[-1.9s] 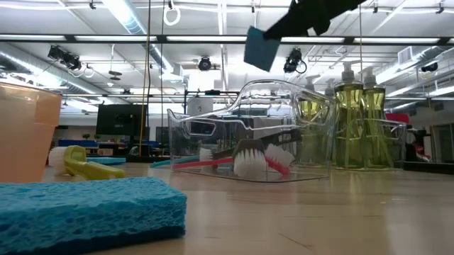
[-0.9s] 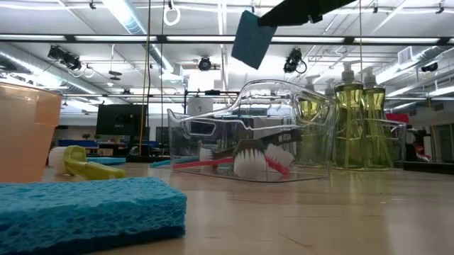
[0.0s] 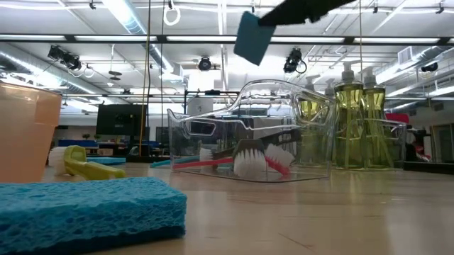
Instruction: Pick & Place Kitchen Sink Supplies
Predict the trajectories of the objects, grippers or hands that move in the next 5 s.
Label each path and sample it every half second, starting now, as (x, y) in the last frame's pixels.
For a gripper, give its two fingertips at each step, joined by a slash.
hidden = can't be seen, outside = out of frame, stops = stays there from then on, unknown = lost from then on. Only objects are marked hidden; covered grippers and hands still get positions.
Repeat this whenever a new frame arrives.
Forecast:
blue sponge: (254, 38) (239, 14) (238, 17) (236, 17) (236, 19) (229, 17) (199, 9) (169, 1) hidden hidden hidden
robot's left gripper: outside outside outside (230, 4)/outside (232, 9)/(226, 2) (232, 4)/(231, 3) (224, 6)/(224, 6) outside outside outside outside
robot's right gripper: (259, 24)/(259, 24) outside outside outside outside outside outside outside outside outside outside

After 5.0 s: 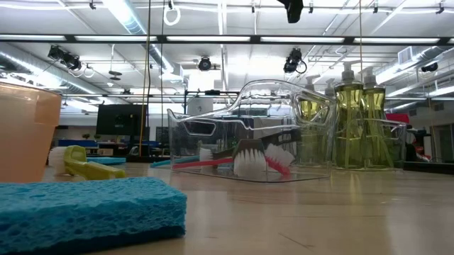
robot's left gripper: outside outside outside outside outside outside (45, 66)/(4, 49) (134, 56)/(122, 48) (176, 37)/(175, 31) (191, 26)/(193, 20) (191, 26)/(193, 20)
robot's right gripper: outside outside outside outside outside outside outside (248, 4)/(252, 24) (251, 48)/(259, 61) (256, 63)/(262, 72) (257, 47)/(262, 53)

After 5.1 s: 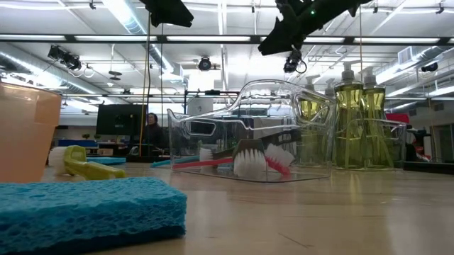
robot's right gripper: (258, 49)/(262, 53) (246, 67)/(248, 67) (246, 103)/(246, 100) (247, 131)/(244, 127) (251, 147)/(247, 142) (259, 153)/(251, 148) (259, 160)/(250, 153) (260, 165)/(251, 158) (264, 167)/(254, 159) (259, 156)/(250, 150) (258, 160)/(248, 154)

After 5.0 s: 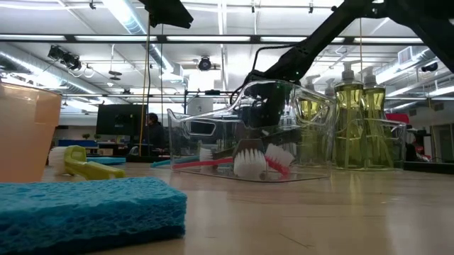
blue sponge: hidden hidden hidden hidden (243, 105) (237, 59) (228, 28) (220, 10) (216, 4) (215, 1) (214, 0)
robot's left gripper: (190, 27)/(192, 22) (190, 28)/(192, 22) (190, 28)/(192, 22) (190, 27)/(192, 22) (192, 24)/(195, 19) (200, 7)/(203, 1) (199, 10)/outside (199, 10)/outside (200, 9)/outside outside outside
robot's right gripper: (258, 160)/(248, 154) (256, 164)/(248, 159) (254, 165)/(253, 164) (253, 157)/(253, 157) (249, 111)/(249, 111) (252, 63)/(252, 63) (244, 33)/(244, 33) (237, 16)/(237, 16) (232, 6)/(232, 6) (230, 3)/(230, 3) (230, 3)/(230, 1)

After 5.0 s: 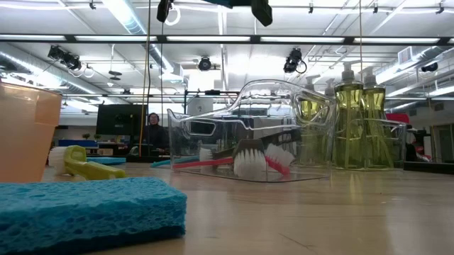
blue sponge: (214, 0) (211, 4) (199, 1) hidden hidden hidden hidden hidden hidden hidden hidden
robot's right gripper: (230, 3)/(230, 1) (226, 3)/outside (240, 4)/outside (236, 6)/(241, 9) (241, 12)/(244, 20) (241, 15)/(244, 22) (243, 17)/(246, 24) stops

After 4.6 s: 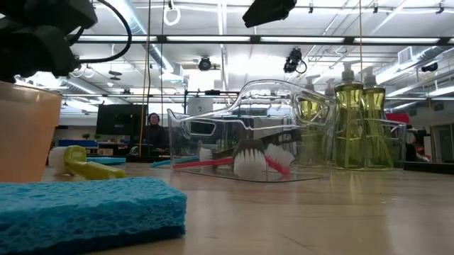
robot's left gripper: outside outside outside (9, 84)/outside (119, 35)/(101, 16) (154, 37)/(155, 24) (160, 43)/(168, 34) (158, 46)/(166, 38) (167, 45)/(174, 36) (178, 61)/(185, 53) (181, 93)/(190, 89)
robot's right gripper: (244, 19)/(246, 25) (242, 17)/(245, 23) (242, 17)/(245, 23) (242, 17)/(245, 23) (242, 17)/(245, 23) (242, 17)/(245, 23) (242, 17)/(245, 23) (242, 18)/(246, 25) (244, 28)/(249, 34) (253, 42)/(256, 47) (254, 43)/(256, 48)

